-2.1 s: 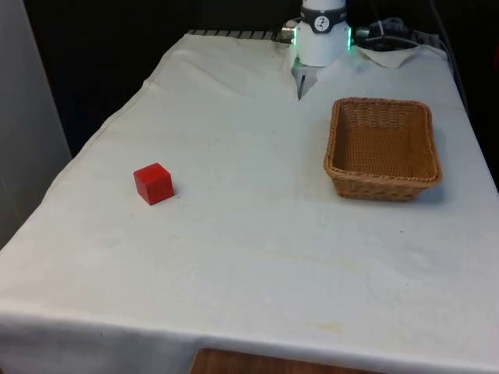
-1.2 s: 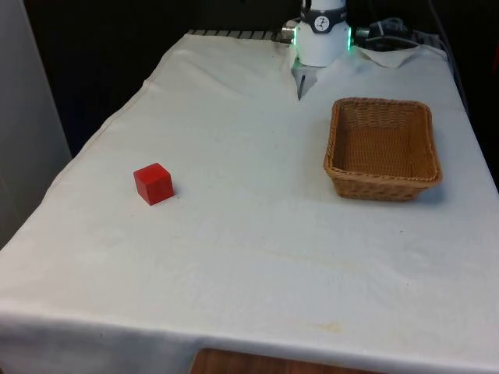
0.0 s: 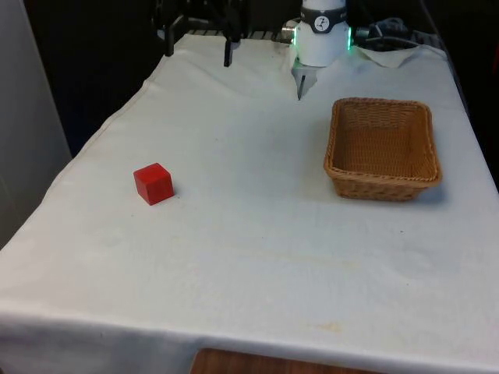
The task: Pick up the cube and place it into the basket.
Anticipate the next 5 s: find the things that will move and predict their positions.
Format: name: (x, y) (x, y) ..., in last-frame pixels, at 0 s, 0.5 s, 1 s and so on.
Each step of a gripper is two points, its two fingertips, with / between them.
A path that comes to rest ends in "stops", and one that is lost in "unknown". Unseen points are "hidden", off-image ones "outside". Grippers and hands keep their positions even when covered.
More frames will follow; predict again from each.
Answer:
red cube: (154, 184) (154, 184) (154, 184) (154, 184) (154, 184) (154, 184) (154, 184) (154, 184) (153, 183) (151, 181) (153, 169)
black two-finger gripper: (168, 55)/(227, 65) (158, 74)/(214, 85) (149, 90)/(202, 102) (140, 108)/(189, 121) (134, 122)/(179, 137) (133, 136)/(174, 153) (132, 149)/(169, 169) (132, 161)/(165, 182) (128, 170)/(158, 192) (128, 175)/(150, 194) (132, 168)/(149, 184)

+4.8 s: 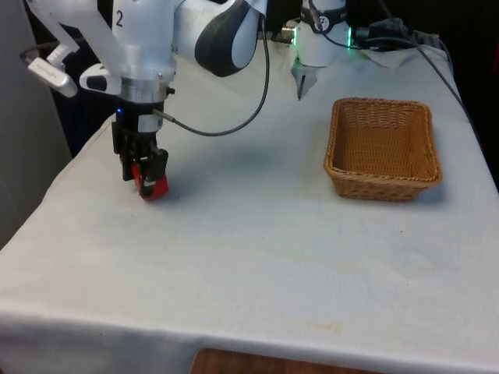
red cube: (150, 180) (158, 152) (169, 127) (184, 108) (204, 92) (229, 85) (256, 82) (282, 80) (304, 81) (325, 83) (348, 88)
black two-finger gripper: (129, 178)/(146, 195) (136, 152)/(154, 167) (146, 129)/(164, 143) (162, 111)/(180, 124) (181, 96)/(200, 107) (206, 89)/(226, 99) (233, 87)/(254, 95) (258, 85)/(281, 93) (280, 87)/(303, 94) (301, 89)/(326, 95) (324, 94)/(351, 101)

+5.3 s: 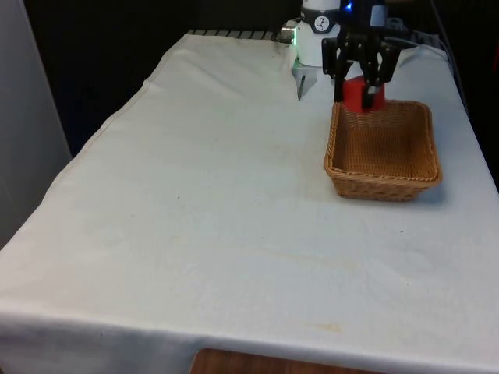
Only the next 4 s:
red cube: (363, 94) (371, 109) (379, 123) (387, 138) (384, 143) (382, 146) stops
black two-finger gripper: (339, 100)/(366, 108) (347, 115)/(375, 122) (355, 130)/(384, 136) (363, 144)/(392, 150) (359, 150)/(388, 156) (355, 145)/(393, 153) (349, 135)/(396, 145) (334, 121)/(382, 132) (317, 114)/(365, 127)

